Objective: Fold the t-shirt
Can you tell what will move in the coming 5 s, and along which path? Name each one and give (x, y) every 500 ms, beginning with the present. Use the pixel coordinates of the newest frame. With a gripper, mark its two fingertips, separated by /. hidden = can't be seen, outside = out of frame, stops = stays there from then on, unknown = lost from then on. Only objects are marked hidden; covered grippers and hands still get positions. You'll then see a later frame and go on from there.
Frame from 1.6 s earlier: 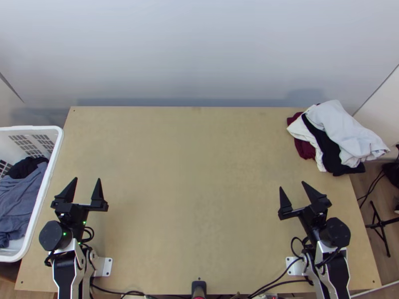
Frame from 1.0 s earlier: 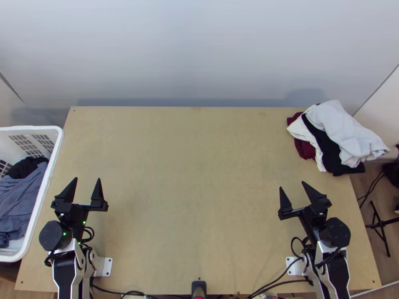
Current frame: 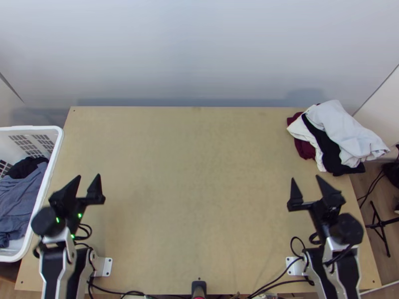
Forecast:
blue t-shirt: (16, 203) (16, 203) (16, 203) (16, 203) (16, 203) (16, 203) (16, 203) (16, 202) (18, 194) (19, 176) (20, 157)
robot's left gripper: (83, 176)/(103, 176) (67, 135)/(91, 134) (54, 102)/(83, 100) (7, 117)/(34, 108) outside/(16, 138) (13, 164)/(33, 156) (30, 171)/(48, 162) (54, 157)/(55, 156) (31, 143)/(31, 143) outside outside
robot's right gripper: (291, 178)/(317, 175) (302, 132)/(333, 127) (270, 99)/(298, 92) (244, 107)/(268, 99) (234, 117)/(257, 108) (229, 122)/(252, 111) (229, 119)/(252, 108) (228, 118)/(251, 107) (227, 119)/(250, 107) (226, 118)/(250, 107) (233, 120)/(257, 109)

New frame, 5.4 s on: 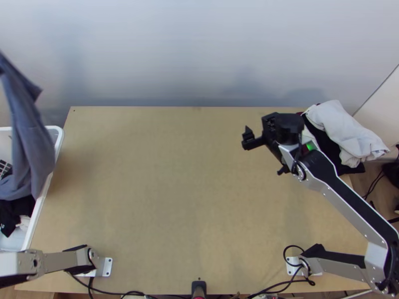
blue t-shirt: (25, 140) (85, 149) (165, 165) (190, 165) (175, 172) (171, 168) stops
robot's left gripper: outside (123, 66)/(123, 66) (232, 103)/(232, 103) (283, 100)/(283, 100) (221, 87)/(221, 87) (166, 82)/(183, 88) (149, 86)/(172, 90) (121, 113)/(146, 119) (113, 142)/(138, 149) (106, 143)/(131, 150) (107, 144)/(131, 151)
robot's right gripper: (245, 125)/(270, 115) (268, 128)/(294, 123) (290, 137)/(317, 138) (300, 142)/(326, 146) (295, 146)/(320, 149) (282, 153)/(307, 153) (246, 181)/(266, 174) (214, 193)/(230, 183) (198, 195)/(213, 184) (201, 187)/(206, 184) (204, 171)/(204, 170)

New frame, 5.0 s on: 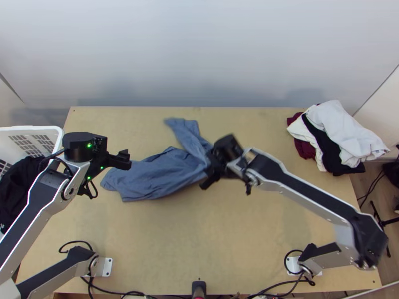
blue t-shirt: (173, 166) (196, 159) (200, 159) (198, 159) (198, 159) (198, 159) (198, 159) (198, 159) (198, 159) (198, 157) (208, 157)
robot's left gripper: (107, 144)/(131, 151) (105, 143)/(129, 151) (105, 150)/(128, 157) (107, 154)/(130, 161) (116, 160)/(138, 167) (121, 165)/(143, 173) (119, 167)/(141, 174) stops
robot's right gripper: (204, 171)/(204, 170) (195, 107)/(195, 106) (202, 115)/(208, 112) (209, 136)/(228, 130) (219, 175)/(237, 166) (225, 190)/(243, 182) (217, 188)/(232, 182) (218, 184)/(231, 179) (223, 178)/(224, 178) (227, 165)/(227, 164) (235, 145)/(236, 144)

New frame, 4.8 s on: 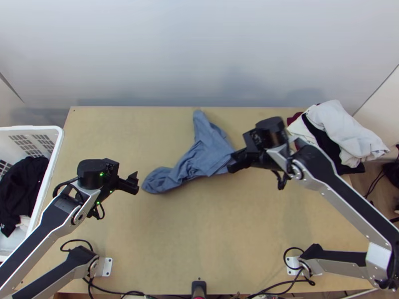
blue t-shirt: (198, 156) (223, 159) (224, 173) stops
robot's left gripper: (118, 164)/(140, 173) (118, 165)/(139, 175) (116, 169)/(138, 178) (116, 169)/(138, 178) (110, 170)/(132, 178) (106, 170)/(128, 178) (105, 171)/(128, 178) (105, 172)/(128, 179) (106, 171)/(128, 179) (105, 171)/(127, 178) (102, 169)/(124, 176)
robot's right gripper: (231, 154)/(232, 153) (235, 112)/(235, 112) (218, 123)/(242, 116) (207, 154)/(228, 142) (191, 158)/(209, 145) (189, 157)/(205, 144) (192, 154)/(205, 142) (195, 153)/(204, 145) (192, 157)/(206, 145) (193, 151)/(199, 146) (198, 149)/(198, 149)

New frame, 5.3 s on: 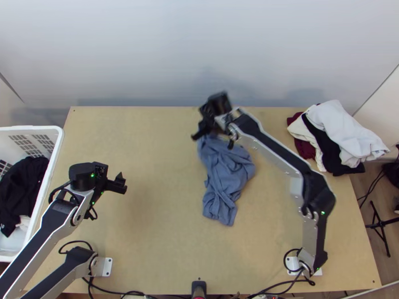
blue t-shirt: (225, 174) (224, 137) (252, 112) (265, 132) (267, 140) (271, 136) (279, 126) (274, 106) (269, 113) (262, 163) (259, 167)
robot's left gripper: (101, 166)/(124, 173) (106, 158)/(129, 166) (143, 154)/(164, 168) (185, 151)/(202, 169) (212, 172)/(225, 191) (225, 195)/(228, 200) (208, 155)/(208, 155) (135, 75)/(135, 75) (143, 102)/(145, 104) (147, 160)/(163, 178) (152, 155)/(169, 170)
robot's right gripper: (199, 124)/(199, 123) (223, 44)/(224, 44) outside (325, 2)/(325, 2) (320, 24)/(321, 24) (328, 26)/(329, 26) (353, 14)/(353, 14) outside outside (356, 84)/(356, 84) (346, 99)/(346, 99)

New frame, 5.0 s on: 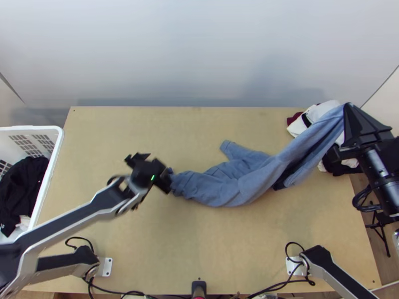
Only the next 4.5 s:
blue t-shirt: (259, 167) (259, 170) (259, 171) (260, 171) (253, 145) (261, 147) (260, 172) (254, 181) stops
robot's left gripper: (152, 155)/(169, 170) (180, 160)/(198, 170) (189, 173)/(207, 181) (208, 176)/(208, 176) (171, 101)/(171, 101) (145, 90)/(145, 90) (141, 179)/(155, 196) (147, 199)/(162, 213) (168, 201)/(185, 209) (181, 202)/(197, 210)
robot's right gripper: (346, 99)/(346, 99) (348, 111)/(348, 111) (351, 114)/(351, 114) (354, 115)/(355, 115) (362, 100)/(362, 100) (396, 99)/(397, 99) (382, 122)/(382, 122) (375, 124)/(375, 124) (374, 130)/(374, 130) (375, 133)/(376, 133)

